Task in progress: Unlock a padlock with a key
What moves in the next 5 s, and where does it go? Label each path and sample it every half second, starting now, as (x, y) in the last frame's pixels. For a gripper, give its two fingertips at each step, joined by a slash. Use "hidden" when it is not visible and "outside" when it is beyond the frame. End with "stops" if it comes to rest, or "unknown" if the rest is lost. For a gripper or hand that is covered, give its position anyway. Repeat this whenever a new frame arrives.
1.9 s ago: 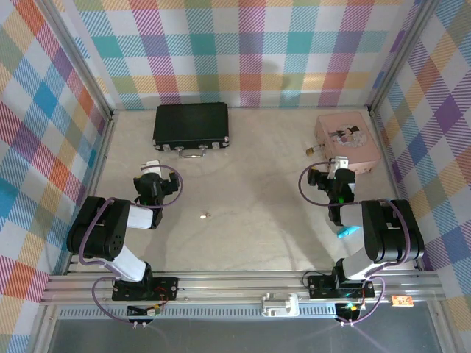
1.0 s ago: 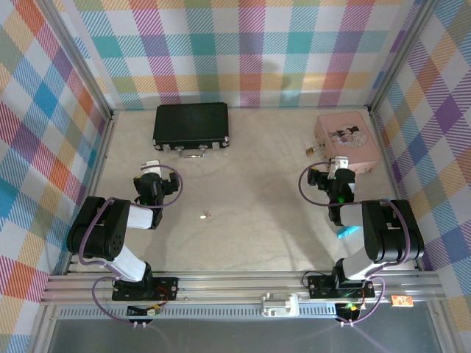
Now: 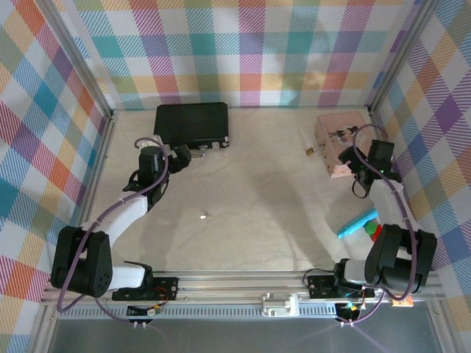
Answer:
pink tin box: (347, 143) (347, 143) (343, 142) (320, 139) (291, 144) (267, 148) stops
brass padlock: (312, 151) (312, 151) (310, 151) (299, 156) (283, 169) (271, 178) stops
robot's left gripper: (161, 155)/(184, 147) (184, 165)/(203, 157) (175, 164)/(194, 155) (174, 166)/(193, 157) (194, 160)/(211, 153) (206, 166)/(223, 161) (187, 166)/(207, 158) (158, 178)/(174, 163) (148, 184)/(162, 167) stops
robot's right gripper: (348, 155)/(366, 174) (348, 142)/(361, 162) (347, 146)/(357, 165) (331, 149)/(338, 157) (297, 159)/(307, 162) (288, 144)/(303, 145) (272, 152)/(290, 148) (213, 205)/(225, 197) (205, 207)/(213, 202) (206, 210)/(210, 209) (220, 206)/(220, 206)

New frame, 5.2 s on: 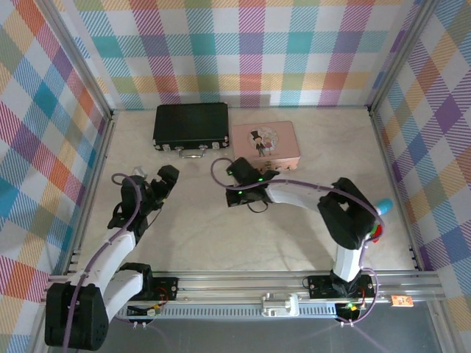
small metal key: hidden hidden hidden hidden hidden (244, 173) (243, 172) (246, 170) (249, 169) (251, 166) (247, 161)
robot's left gripper: (165, 184)/(176, 168) (218, 182)/(225, 171) (241, 176)/(245, 168) (244, 172)/(245, 172) (241, 151)/(241, 151) (246, 155)/(246, 155) (247, 153)/(248, 153) (222, 143)/(236, 141) (219, 153)/(230, 144) (236, 156)/(245, 152) (248, 151)/(250, 150)
robot's right gripper: (229, 195)/(229, 195) (245, 177)/(245, 177) (246, 178)/(246, 178) (247, 175)/(247, 175) (255, 167)/(264, 165) (245, 169)/(249, 165) (243, 170)/(245, 168) (245, 172)/(245, 172) (250, 163)/(250, 163) (257, 162)/(257, 162) (250, 158)/(250, 158)

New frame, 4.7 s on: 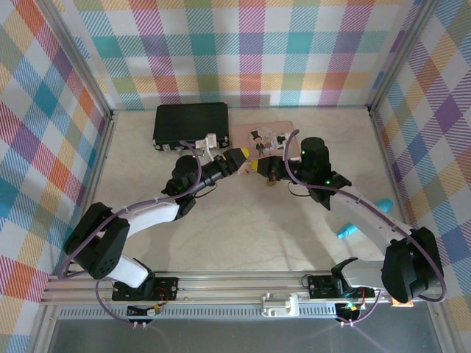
small metal key: (249, 163) (246, 160) (252, 163) (249, 164) (247, 167) (247, 167) (245, 166) hidden (284, 176) hidden hidden
robot's left gripper: (242, 152)/(249, 149) (248, 150)/(248, 150) (247, 150)/(248, 150) (249, 155)/(249, 155) (251, 154)/(251, 154) (250, 158)/(251, 158) (248, 158)/(248, 158) (243, 158)/(254, 159) (256, 170)/(273, 170) (261, 177)/(280, 177) (269, 175)/(280, 175)
robot's right gripper: (254, 160)/(254, 160) (250, 158)/(250, 158) (256, 160)/(260, 159) (252, 161)/(254, 160) (247, 166)/(247, 165) (247, 166)/(249, 165) (245, 165)/(246, 165) (251, 165)/(251, 165) (289, 175)/(289, 175) (308, 172)/(308, 172) (307, 171)/(307, 171)

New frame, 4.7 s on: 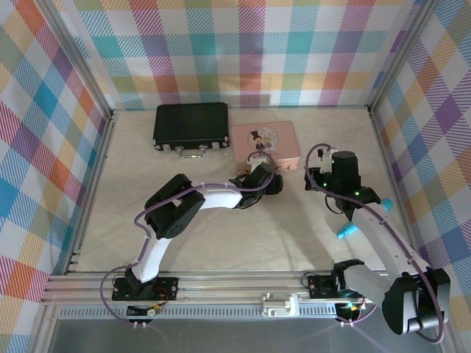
pink tin box: (266, 148) (265, 148) (263, 147) (263, 144) (269, 142) (272, 141) (272, 142) stops
brass padlock: hidden hidden hidden (272, 173) (275, 172) (277, 169) (277, 170) (278, 171) (280, 171) stops
small metal key: hidden hidden hidden (289, 188) (284, 185) (283, 182) (282, 180) (282, 178) stops
robot's left gripper: (262, 178)/(280, 178) (270, 174)/(278, 174) (272, 175)/(274, 175) (274, 170)/(276, 169) (278, 168)/(280, 167) (281, 163)/(282, 162) (280, 166)/(281, 165) (282, 166)/(283, 165) (283, 164)/(284, 163) stops
robot's right gripper: (309, 170)/(309, 170) (306, 173)/(306, 173) (305, 181)/(305, 181) (293, 190)/(293, 190) (288, 186)/(288, 186) (287, 181)/(287, 181) (287, 178)/(287, 178) (286, 176)/(286, 176) (286, 172)/(286, 172) (290, 173)/(290, 173) (291, 176)/(291, 176)

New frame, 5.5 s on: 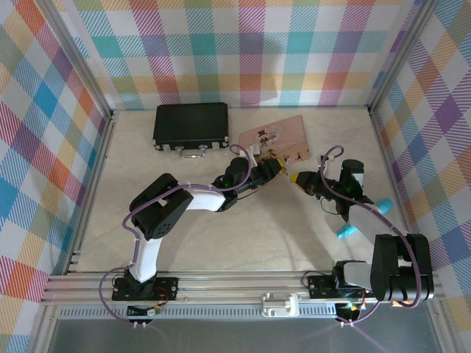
small metal key: (288, 176) (287, 176) (287, 176) (286, 178) (284, 178) (285, 176) (284, 174) (283, 174) (286, 185) (288, 197) (288, 200)
robot's right gripper: (293, 175)/(293, 175) (293, 176)/(293, 176) (292, 176)/(292, 176) (291, 178)/(291, 178) (289, 177)/(289, 177) (290, 176)/(290, 176) (289, 173)/(289, 173) (287, 172)/(287, 172) (287, 162)/(287, 162) (287, 163)/(287, 163) (293, 183)/(299, 186)

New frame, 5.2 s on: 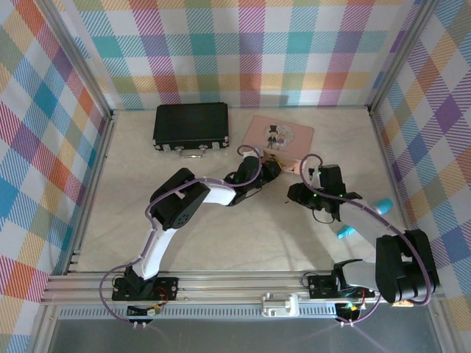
small metal key: (288, 201) (288, 198) (287, 195) (285, 187) (282, 178) hidden hidden hidden hidden hidden hidden
robot's left gripper: (280, 164)/(282, 164) (278, 170)/(284, 168) (260, 173)/(266, 170) (267, 168)/(272, 165) (273, 171)/(276, 164) (274, 175)/(275, 165) (275, 172)/(276, 168) (275, 169)/(275, 169) (272, 176)/(272, 168) (273, 175)/(272, 166) (272, 168)/(272, 168)
robot's right gripper: (290, 191)/(298, 194) (292, 196)/(298, 198) (294, 196)/(295, 196) (297, 182)/(297, 182) (289, 175)/(289, 175) (275, 170)/(275, 170) (273, 173)/(273, 173) (274, 171)/(274, 171) (274, 172)/(274, 172) (271, 173)/(271, 173) (271, 175)/(271, 175)

